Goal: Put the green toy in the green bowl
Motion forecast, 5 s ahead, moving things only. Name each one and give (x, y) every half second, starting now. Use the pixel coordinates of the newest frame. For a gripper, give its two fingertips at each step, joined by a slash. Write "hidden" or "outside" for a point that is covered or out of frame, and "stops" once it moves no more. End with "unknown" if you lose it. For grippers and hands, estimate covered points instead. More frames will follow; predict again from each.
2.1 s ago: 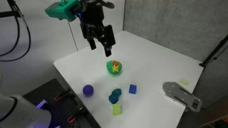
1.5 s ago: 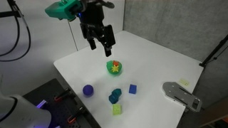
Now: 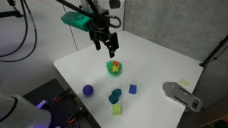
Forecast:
dark teal-green toy: (117, 93) (117, 93) (117, 93) (117, 93) (117, 93) (117, 93) (117, 93) (119, 92) (123, 85) (126, 75) (123, 66)
gripper: (112, 58)/(99, 51) (117, 60)/(107, 52) (124, 67)/(116, 59) (127, 75)/(119, 67) (124, 84)/(117, 76) (122, 91)/(116, 83) (122, 94)/(115, 87) (122, 93)/(118, 90) (125, 88)/(123, 86) (130, 72)/(128, 70) (127, 57)/(125, 55)

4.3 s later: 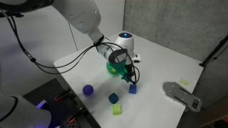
dark teal-green toy: (126, 78) (124, 69) (122, 60) (121, 57) (120, 58) (118, 61) (118, 62) (117, 63) (114, 66) (113, 68) (112, 69)
green bowl: (114, 68) (114, 68) (114, 68) (114, 68) (114, 68) (114, 68) (114, 68) (113, 68) (111, 70) (109, 71) (108, 71)
yellow star-shaped toy: (115, 69) (115, 69) (115, 69) (115, 69) (115, 69) (115, 69) (115, 69) (113, 69) (110, 71) (108, 72) (107, 73)
small orange toy: hidden hidden (116, 64) (116, 64) (116, 64) (116, 64) (116, 64) (115, 64) (112, 65) (110, 66) (109, 66)
gripper: (129, 79)/(127, 77) (128, 60)/(127, 59) (123, 55)/(122, 54) (122, 57)/(120, 55) (121, 58)/(119, 57) (119, 60)/(118, 59) (119, 62)/(118, 61) (118, 63)/(117, 62) (116, 66)/(115, 65) (114, 68)/(112, 67) (114, 67)/(109, 63)

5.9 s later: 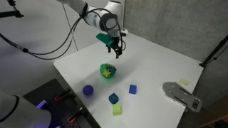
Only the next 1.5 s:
gripper: (117, 58)/(110, 53) (120, 54)/(112, 48) (122, 36)/(112, 30) (123, 22)/(111, 18)

